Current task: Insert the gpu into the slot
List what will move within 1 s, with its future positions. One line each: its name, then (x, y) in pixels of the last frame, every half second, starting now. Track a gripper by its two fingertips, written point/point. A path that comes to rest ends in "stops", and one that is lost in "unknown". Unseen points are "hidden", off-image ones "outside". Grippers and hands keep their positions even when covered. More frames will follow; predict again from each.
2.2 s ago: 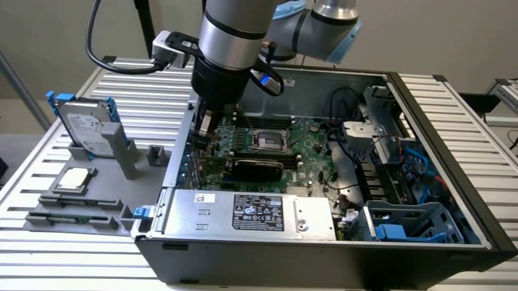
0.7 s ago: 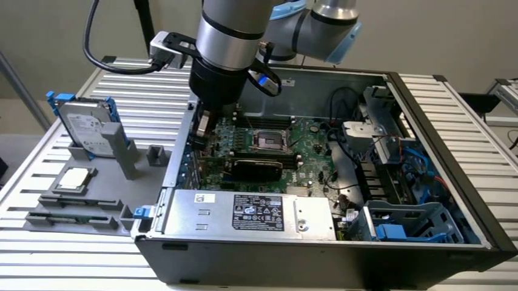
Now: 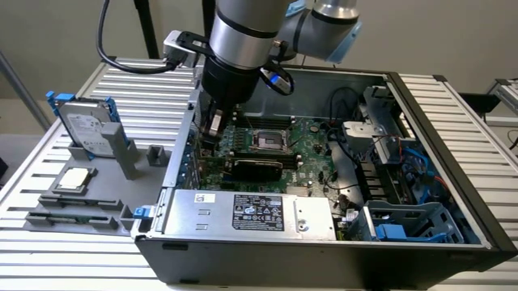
gripper: (208, 145)/(208, 146) (214, 146)/(214, 146) (224, 148)/(224, 148)

